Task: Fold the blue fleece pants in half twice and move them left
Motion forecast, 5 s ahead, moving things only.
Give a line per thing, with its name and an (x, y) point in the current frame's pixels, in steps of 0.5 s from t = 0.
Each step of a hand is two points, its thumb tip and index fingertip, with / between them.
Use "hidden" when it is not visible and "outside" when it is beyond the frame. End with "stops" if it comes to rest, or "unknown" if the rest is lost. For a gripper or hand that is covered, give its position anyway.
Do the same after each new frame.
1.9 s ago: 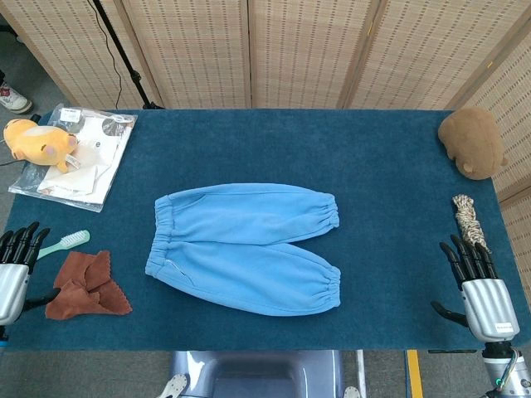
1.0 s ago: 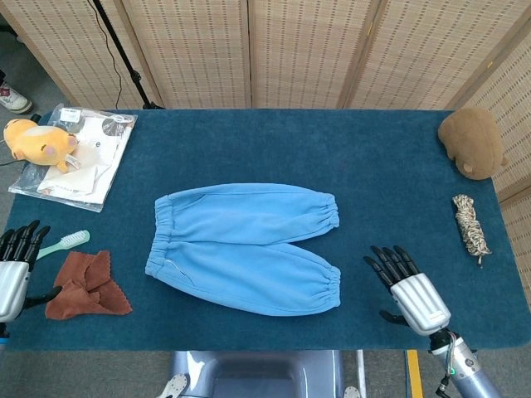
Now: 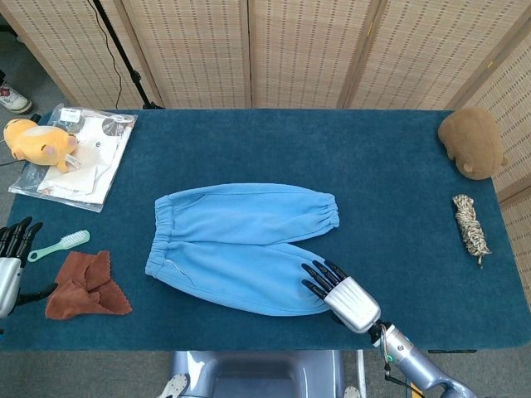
blue fleece pants: (245, 247) (245, 247) (245, 247) (245, 247) (244, 246) (244, 245) (245, 245) (246, 244) (246, 242) (246, 233) (251, 224)
left robot hand: (57, 284)/(42, 222) (56, 284)/(40, 222) (59, 284)/(46, 222) (89, 279)/(93, 221) (124, 285)/(145, 241) (141, 290)/(169, 253) (157, 280)/(176, 253) (159, 275)/(168, 262) (162, 266)/(169, 256) (158, 253)/(165, 242) (158, 220)/(161, 208)
right robot hand: (331, 314)/(302, 281) (322, 311)/(297, 285) (314, 310)/(297, 294) (313, 310)/(300, 294) (310, 307)/(303, 290) (310, 304)/(304, 287) (311, 304)/(305, 287) (312, 304)/(306, 287) (314, 303)/(308, 286) (314, 284)/(312, 267) (324, 242)/(324, 228)

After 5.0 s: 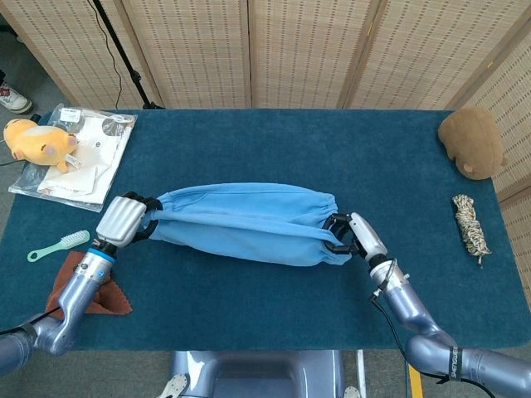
blue fleece pants: (251, 224) (251, 219) (251, 216) (250, 215) (250, 216) (250, 216) (250, 216) (250, 216) (250, 216) (247, 216) (241, 216)
left robot hand: (158, 220)/(161, 208) (161, 208)/(164, 197) (160, 201)/(166, 184) (156, 199)/(166, 165) (146, 202)/(153, 160) (108, 225)/(106, 171) (80, 241)/(67, 182) (78, 245)/(68, 186) (78, 246)/(66, 187) (79, 247)/(68, 188) (80, 248)/(70, 190)
right robot hand: (324, 242)/(324, 228) (324, 223)/(325, 210) (325, 208)/(326, 196) (326, 207)/(327, 180) (335, 219)/(334, 168) (342, 246)/(327, 208) (337, 253)/(316, 221) (340, 247)/(315, 212) (338, 242)/(321, 214) (328, 234)/(322, 216) (316, 231)/(314, 217)

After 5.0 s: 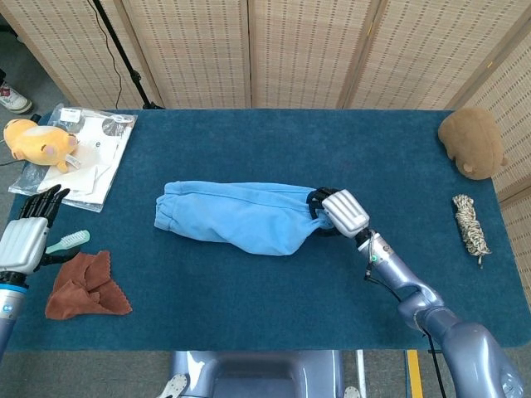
blue fleece pants: (241, 216) (227, 214) (218, 213) (210, 211) stops
left robot hand: (80, 248)/(70, 190) (78, 249)/(68, 189) (75, 248)/(63, 188) (76, 246)/(66, 188) (80, 248)/(71, 189) (83, 248)/(76, 190) (95, 250)/(92, 192) (124, 249)/(140, 193) (157, 246)/(190, 196) (188, 242)/(231, 201) (167, 241)/(204, 197)
right robot hand: (316, 231)/(314, 217) (282, 215)/(280, 201) (243, 215)/(242, 201) (206, 220)/(202, 205) (190, 221)/(183, 199) (186, 222)/(171, 171) (213, 215)/(197, 159) (314, 224)/(308, 165) (396, 243)/(404, 184) (425, 269)/(444, 213) (425, 269)/(444, 212)

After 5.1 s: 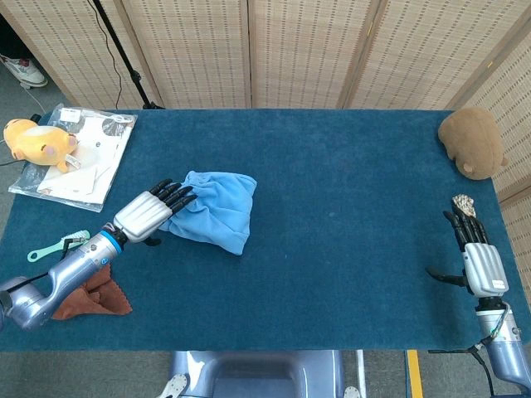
blue fleece pants: (207, 211) (206, 209) (207, 209) (208, 207) (209, 207) (209, 206) (186, 190) (125, 192) (119, 207) (117, 211) (116, 212)
left robot hand: (161, 241)/(197, 196) (159, 240)/(189, 195) (168, 237)/(197, 194) (171, 230)/(197, 188) (174, 225)/(197, 187) (174, 219)/(193, 191) (152, 204)/(169, 172) (93, 211)/(105, 174) (88, 229)/(99, 190) (91, 245)/(91, 189) (85, 254)/(78, 198)
right robot hand: (426, 269)/(444, 211) (426, 268)/(443, 210) (424, 267)/(444, 209) (426, 265)/(447, 207) (425, 266)/(447, 208) (424, 266)/(446, 208) (422, 266)/(444, 208) (419, 268)/(440, 210) (416, 269)/(435, 210) (414, 271)/(432, 211) (419, 271)/(435, 212)

